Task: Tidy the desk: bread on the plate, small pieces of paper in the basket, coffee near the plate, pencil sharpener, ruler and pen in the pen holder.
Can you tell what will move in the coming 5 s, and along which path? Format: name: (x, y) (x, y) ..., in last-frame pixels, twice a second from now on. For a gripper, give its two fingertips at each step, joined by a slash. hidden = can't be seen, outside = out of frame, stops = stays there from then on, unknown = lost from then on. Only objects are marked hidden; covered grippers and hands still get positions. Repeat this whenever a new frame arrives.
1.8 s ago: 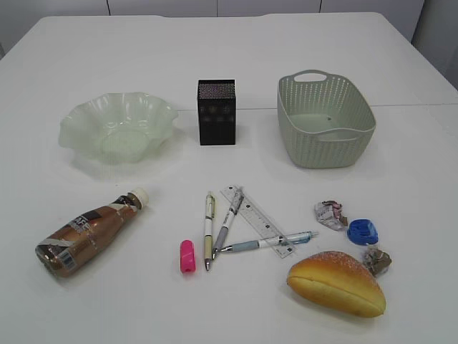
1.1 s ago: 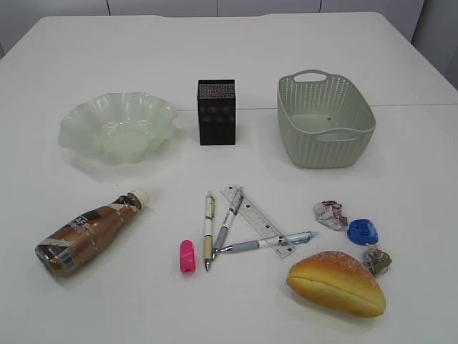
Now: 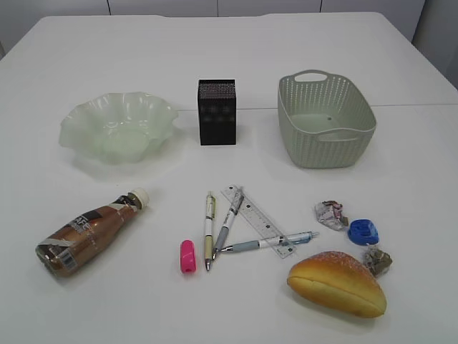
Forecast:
robot's right gripper: outside outside (421, 174)/(436, 147) (399, 262)/(407, 225) (365, 270)/(378, 238) (353, 274)/(368, 244) (352, 268)/(368, 234) (341, 279)/(359, 248) (361, 266)/(373, 231) (357, 296)/(363, 254) (358, 304)/(364, 262)

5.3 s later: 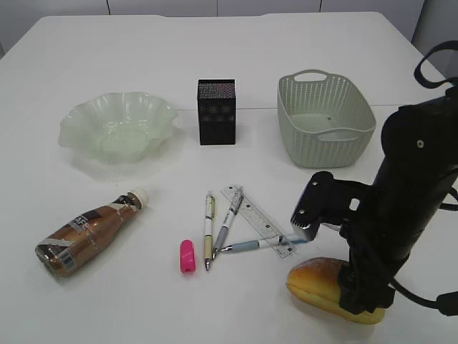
sugared bread roll: (335, 290) (334, 292) (335, 297) (335, 297) (335, 299) (306, 272) (256, 224) (206, 176) (176, 149) (159, 125) (147, 88)
robot's left gripper: outside outside outside outside outside outside outside outside outside outside (59, 45)/outside
robot's right gripper: (351, 309)/(359, 267) (352, 322)/(359, 281) (352, 330)/(361, 289) (350, 326)/(358, 291) (349, 315)/(355, 300) (338, 312)/(346, 300) (287, 273)/(298, 265) (219, 211)/(229, 204) (194, 187)/(202, 180) (171, 161)/(179, 158) (153, 121)/(163, 124)

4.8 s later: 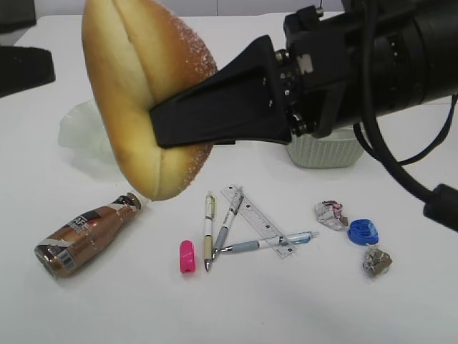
sugared bread roll: (148, 93) (146, 79) (145, 72) (149, 72) (152, 73) (154, 74) stops
robot's left gripper: (51, 61)/(29, 3) outside (130, 42)/outside (172, 61)/outside (193, 59)/outside (192, 44)/(189, 16) (195, 40)/(192, 11) (195, 39)/(192, 10) (196, 38)/(192, 9) (196, 35)/(192, 6) (196, 31)/(191, 0)
robot's right gripper: (157, 130)/(166, 131) (152, 117)/(162, 121) (149, 107)/(159, 114) (149, 108)/(159, 115) (149, 108)/(160, 115) (149, 105)/(159, 112) (133, 86)/(165, 121) (132, 82)/(165, 124) (134, 83)/(163, 122) (127, 65)/(163, 120) (126, 49)/(156, 103)

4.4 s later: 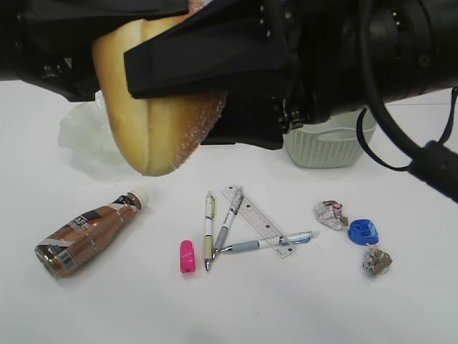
sugared bread roll: (157, 71) (157, 72) (157, 72) (163, 74) (164, 75) (165, 75) (161, 82) (159, 86) (157, 91) (157, 101) (151, 103)
robot's left gripper: (196, 36)/(192, 6) (196, 31)/(191, 0) (195, 33)/(190, 3) (196, 39)/(193, 9) (197, 39)/(194, 10) (197, 39)/(194, 10) (197, 49)/(195, 22) (196, 53)/(193, 25) (196, 53)/(193, 26) (195, 71)/(193, 47) (195, 71)/(193, 47)
robot's right gripper: (129, 74)/(164, 124) (126, 48)/(157, 103) (127, 55)/(158, 107) (146, 59)/(172, 109) (166, 56)/(190, 104) (167, 54)/(191, 105) (171, 65)/(202, 123) (178, 35)/(208, 102) (187, 68)/(219, 123) (196, 55)/(227, 113) (219, 107)/(249, 140)

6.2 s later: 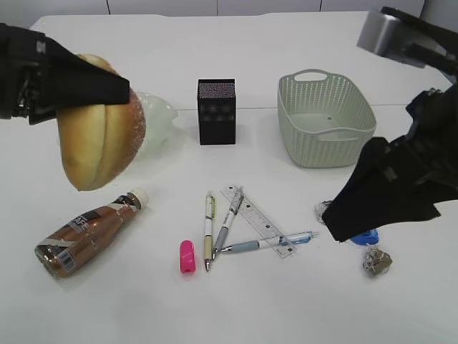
sugared bread roll: (100, 122) (52, 149) (13, 111) (58, 62) (94, 84) (108, 110) (115, 122) (111, 130) (110, 133) stops
robot's left gripper: (126, 103)/(134, 96) (77, 132)/(90, 133) (40, 98)/(56, 99) (76, 29)/(91, 29) (117, 77)/(129, 77) (117, 95)/(146, 95) (116, 99)/(147, 99) (115, 94)/(146, 93) (104, 71)/(136, 70) (57, 47)/(94, 46) (19, 57)/(60, 57)
robot's right gripper: (336, 231)/(371, 215) (372, 238)/(414, 223) (393, 182)/(441, 170) (410, 181)/outside (426, 178)/outside (426, 178)/outside (426, 178)/outside (426, 178)/outside (427, 178)/outside (405, 189)/(457, 177) (344, 179)/(389, 170)

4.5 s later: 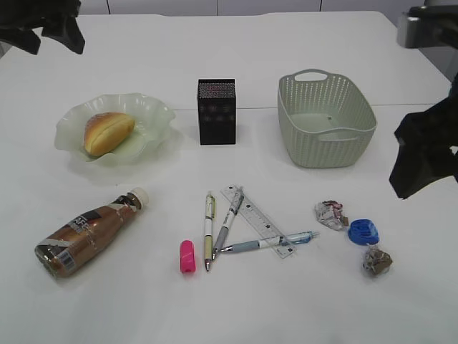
robot's left gripper: (55, 47)/(91, 46) (19, 57)/(60, 57) (20, 58)/(58, 58) (19, 58)/(57, 58) (20, 58)/(57, 58) (20, 57)/(57, 57) (24, 58)/(61, 57) stops
robot's right gripper: (403, 190)/(455, 178) (342, 178)/(386, 169) (321, 200)/(358, 189) (312, 209)/(346, 197) (316, 210)/(349, 196) (314, 209)/(347, 196) (320, 210)/(354, 198) (316, 211)/(351, 203) (315, 220)/(349, 212) (323, 217)/(340, 213) (329, 216)/(330, 216)

